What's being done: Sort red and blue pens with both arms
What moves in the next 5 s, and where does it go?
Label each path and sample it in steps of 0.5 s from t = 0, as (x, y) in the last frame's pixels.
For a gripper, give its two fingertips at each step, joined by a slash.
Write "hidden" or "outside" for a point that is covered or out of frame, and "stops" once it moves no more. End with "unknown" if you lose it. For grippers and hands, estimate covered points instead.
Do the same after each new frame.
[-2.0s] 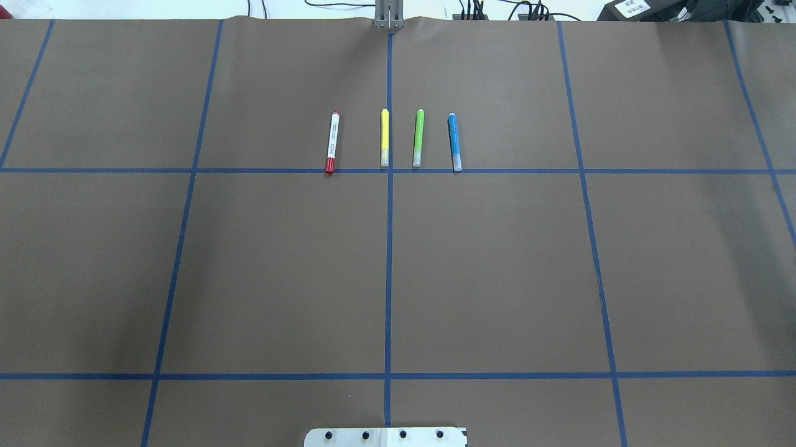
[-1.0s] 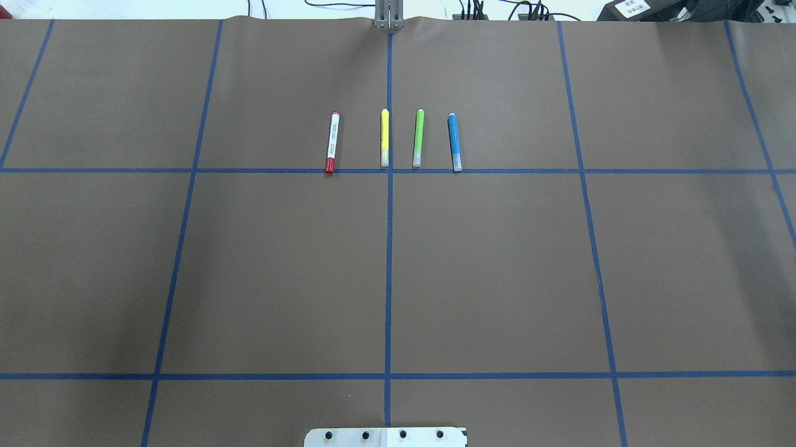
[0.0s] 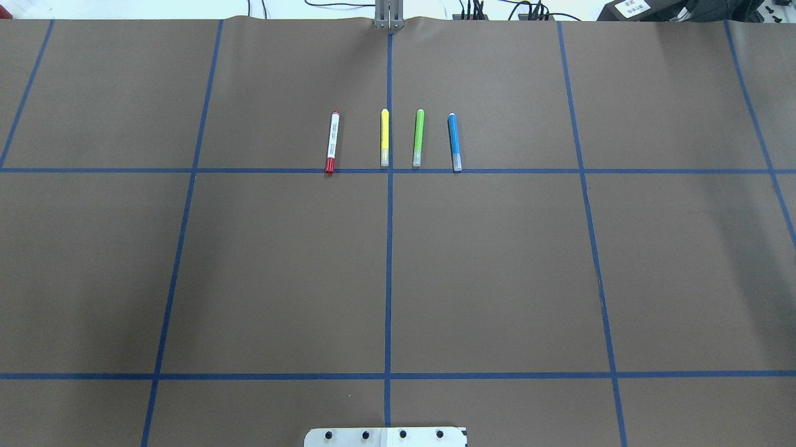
robot's left gripper: outside outside (48, 98)/(94, 106) (182, 112)/(227, 117) (253, 127)/(299, 130) (293, 139)/(336, 140) (304, 140)/(345, 141) (311, 152)/(349, 155) (317, 157)/(348, 159) (320, 159)/(342, 160) (326, 161)/(335, 161)
robot's right gripper: outside outside (791, 132)/outside (734, 123)/(779, 120) (685, 112)/(731, 109) (636, 109)/(682, 110) (589, 117)/(635, 118) (574, 122)/(620, 124) (567, 125)/(613, 126) stops

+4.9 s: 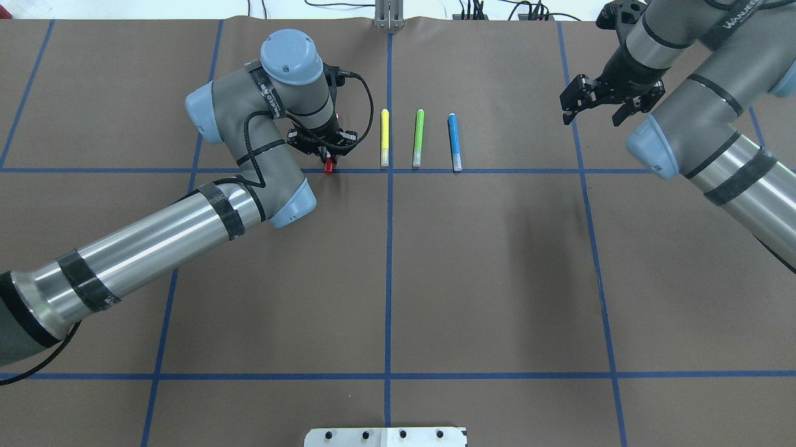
white marker with red cap: (331, 143) (328, 126) (303, 113) (262, 104) (221, 94) (206, 88) (201, 84) stops
robot's left gripper: (324, 160)/(337, 161) (327, 149)/(334, 149) (305, 115)/(313, 114) (258, 102)/(266, 101) (214, 110)/(222, 109) (202, 108)/(210, 107) (198, 104)/(206, 103) stops
robot's right gripper: (566, 125)/(612, 127) (566, 125)/(612, 126) (532, 125)/(578, 126) (476, 129)/(521, 131) (454, 137)/(497, 139) (442, 151)/(482, 151) (444, 156)/(478, 155) (448, 157)/(472, 156) stops

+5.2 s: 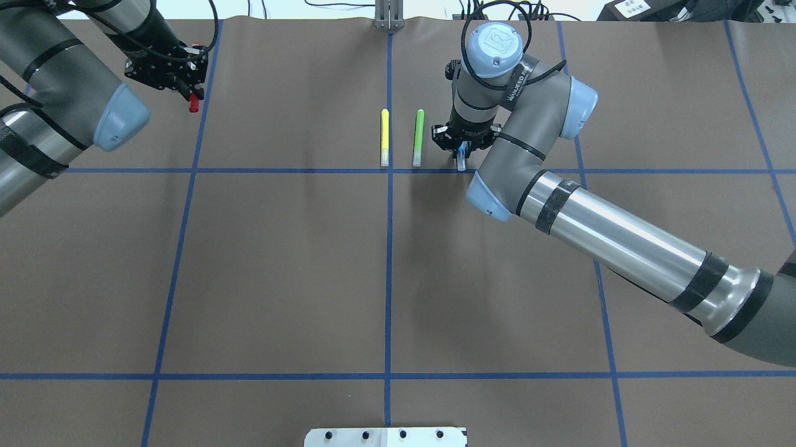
white marker with red cap: (198, 79) (198, 79) (198, 79) (198, 79) (198, 79) (188, 80) (149, 81) (109, 83) (63, 85) (1, 89) hidden
blue pen: (460, 142) (460, 142) (460, 142) (460, 142) (459, 142) (472, 140) (534, 134) (596, 127) (662, 125) (729, 142) hidden
robot's left gripper: (194, 100)/(202, 98) (193, 100)/(202, 98) (194, 100)/(202, 98) (194, 99)/(202, 97) (194, 98)/(202, 97) (194, 99)/(202, 97) (183, 104)/(192, 103) (142, 110)/(151, 109) (55, 108)/(65, 110) outside outside
robot's right gripper: (454, 157)/(466, 157) (453, 157)/(467, 157) (453, 159)/(467, 158) (452, 160)/(467, 160) (451, 162)/(466, 161) (452, 160)/(460, 160) (464, 141)/(472, 142) (553, 141)/(562, 140) (671, 150)/(680, 146) (773, 187)/(782, 182) outside

